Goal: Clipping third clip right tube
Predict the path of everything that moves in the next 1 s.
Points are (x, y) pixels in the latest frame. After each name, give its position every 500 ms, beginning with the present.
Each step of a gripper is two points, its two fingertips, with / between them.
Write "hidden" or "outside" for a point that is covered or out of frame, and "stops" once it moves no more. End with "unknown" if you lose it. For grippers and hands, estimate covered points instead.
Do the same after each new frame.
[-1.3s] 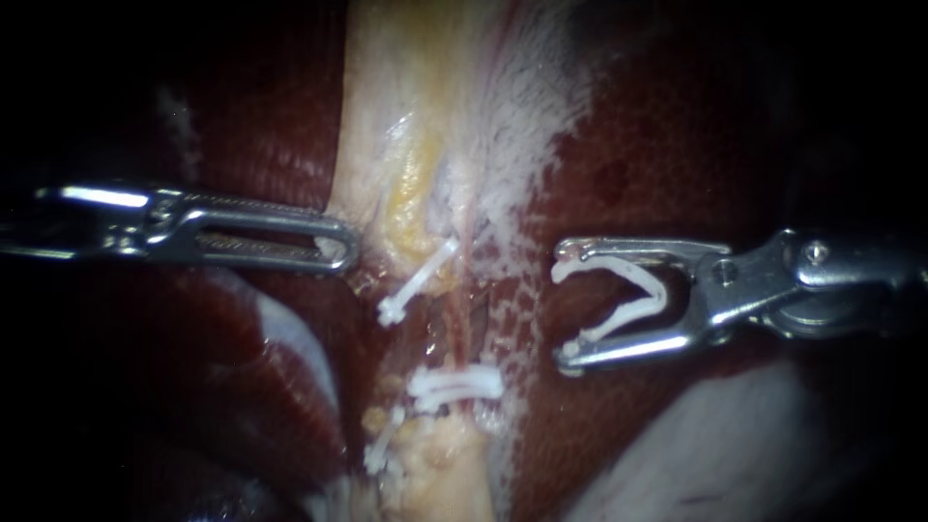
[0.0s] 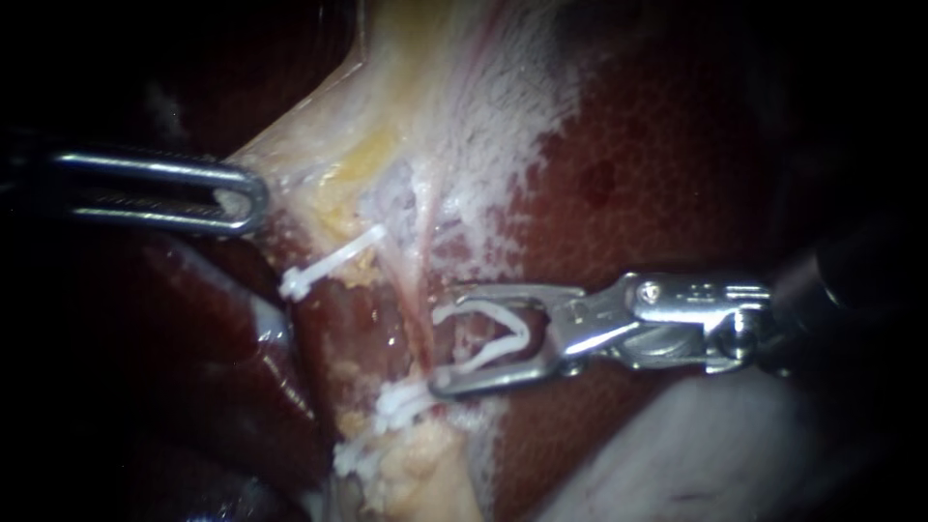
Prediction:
white surgical clip: (484, 339) (447, 350) (433, 354)
right gripper: (438, 297)/(432, 386) (406, 312)/(393, 397) (385, 326)/(378, 395)

